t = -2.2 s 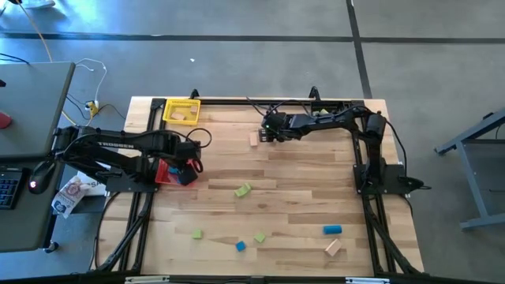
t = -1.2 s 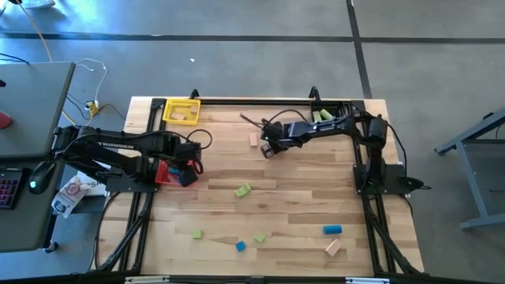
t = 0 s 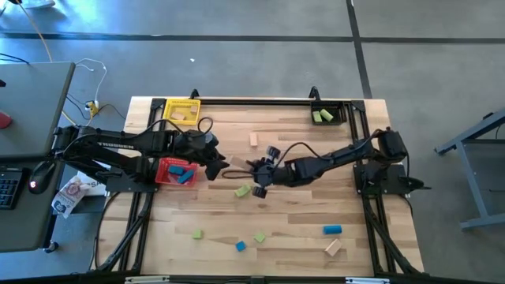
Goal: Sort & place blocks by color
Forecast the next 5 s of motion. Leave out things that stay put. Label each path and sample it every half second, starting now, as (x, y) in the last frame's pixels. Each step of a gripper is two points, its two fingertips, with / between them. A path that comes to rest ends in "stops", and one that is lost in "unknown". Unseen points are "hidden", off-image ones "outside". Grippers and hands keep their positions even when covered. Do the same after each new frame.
long wooden block: (241, 164) (240, 165) (239, 165) (239, 165) (238, 166) (231, 153) (221, 136) (205, 115) (192, 102) (190, 103) (188, 105)
robot's left gripper: (225, 159)/(229, 165) (230, 158)/(233, 164) (231, 162)/(233, 166) (232, 162)/(233, 164) (232, 162)/(232, 164) (229, 161)/(230, 163) (218, 138)/(219, 140) (204, 116)/(206, 117) (190, 103)/(192, 104) (189, 102)/(191, 102) (186, 102)/(188, 103)

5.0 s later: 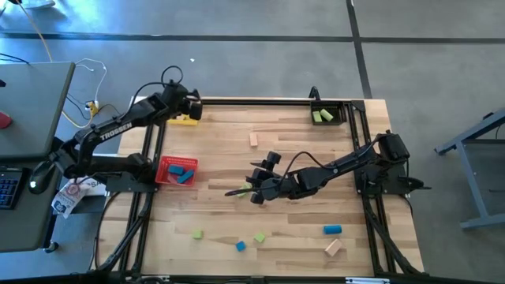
long wooden block: (188, 105) hidden hidden hidden hidden hidden hidden (183, 114) stops
robot's left gripper: (185, 102)/(187, 103) (178, 103)/(180, 104) (171, 111)/(173, 112) (173, 116)/(175, 117) (176, 111)/(181, 113) (182, 111)/(188, 114) (201, 125)/(206, 129) (208, 152)/(210, 157) (209, 174)/(210, 179) (209, 182)/(209, 189) (209, 183)/(209, 189)
robot's right gripper: (246, 176)/(251, 164) (246, 176)/(251, 165) (246, 178)/(250, 167) (245, 181)/(249, 170) (246, 183)/(249, 171) (246, 183)/(250, 171) (245, 196)/(246, 184) (236, 190)/(235, 178) (243, 194)/(240, 183) (245, 193)/(241, 183) (247, 195)/(243, 185)

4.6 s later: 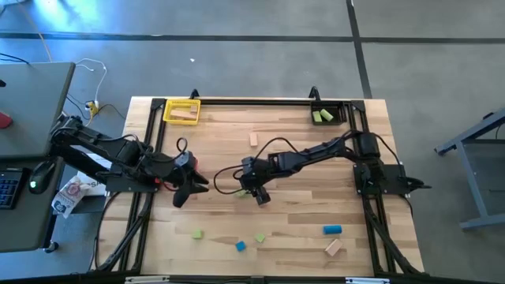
green arch block: (243, 190) (243, 190) (243, 189) hidden (275, 136) hidden hidden hidden hidden hidden hidden
robot's right gripper: (245, 193)/(242, 183) (247, 194)/(244, 185) (247, 192)/(246, 187) (257, 168)/(259, 163) (286, 133)/(290, 129) (309, 114)/(314, 111) (320, 111)/(325, 109) (321, 114)/(326, 112) (323, 114)/(333, 111) (311, 115)/(321, 111) (294, 135)/(303, 129)

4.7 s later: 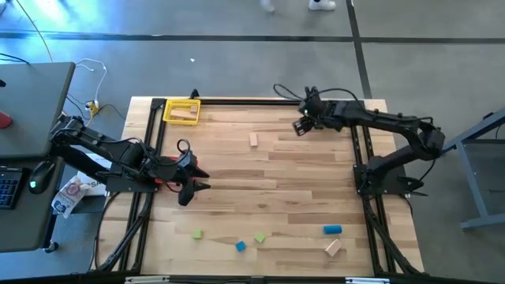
robot's left gripper: (209, 177)/(210, 186) (221, 191)/(219, 204) (231, 221)/(224, 233) (242, 218)/(233, 231) (243, 229)/(234, 239) (246, 238)/(236, 248) (246, 240)/(236, 250) (248, 241)/(238, 251) (252, 247)/(241, 255) stops
robot's right gripper: (304, 122)/(313, 117) (291, 140)/(299, 134) (288, 144)/(297, 138) (286, 143)/(295, 137) stops

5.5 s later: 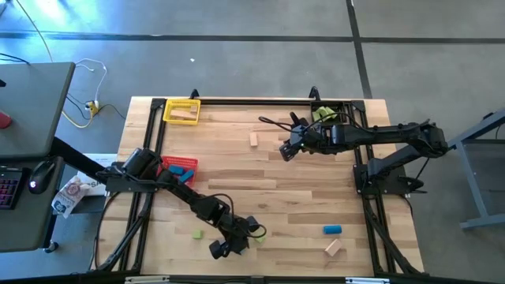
robot's left gripper: (248, 249)/(241, 254) (247, 248)/(243, 252) (247, 238)/(243, 242) (242, 227)/(239, 231) (226, 203)/(224, 209) (210, 181)/(210, 187) (197, 170)/(197, 176) (191, 169)/(192, 176) (189, 161)/(192, 170) (216, 172)/(218, 182) (228, 185)/(227, 196)
robot's right gripper: (284, 142)/(293, 137) (282, 149)/(290, 143) (280, 173)/(287, 165) (266, 198)/(269, 187) (259, 221)/(256, 209) (252, 222)/(251, 211) (250, 227)/(249, 215) (245, 229)/(244, 218) (250, 231)/(248, 219) (255, 238)/(250, 227) (259, 241)/(252, 230)

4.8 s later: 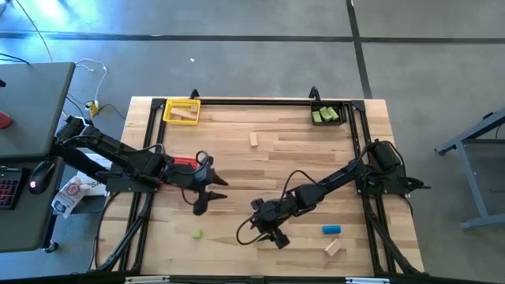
green cube: (260, 237) (260, 237) hidden hidden hidden hidden hidden hidden hidden (324, 116) hidden
robot's right gripper: (258, 241)/(251, 230) (259, 243)/(253, 233) (261, 245)/(255, 235) (260, 242)/(258, 236) (260, 217)/(259, 212) (284, 158)/(287, 153) (309, 125)/(313, 122) (324, 113)/(329, 110) (326, 110)/(331, 109) (323, 112)/(332, 109) (317, 131)/(325, 126)

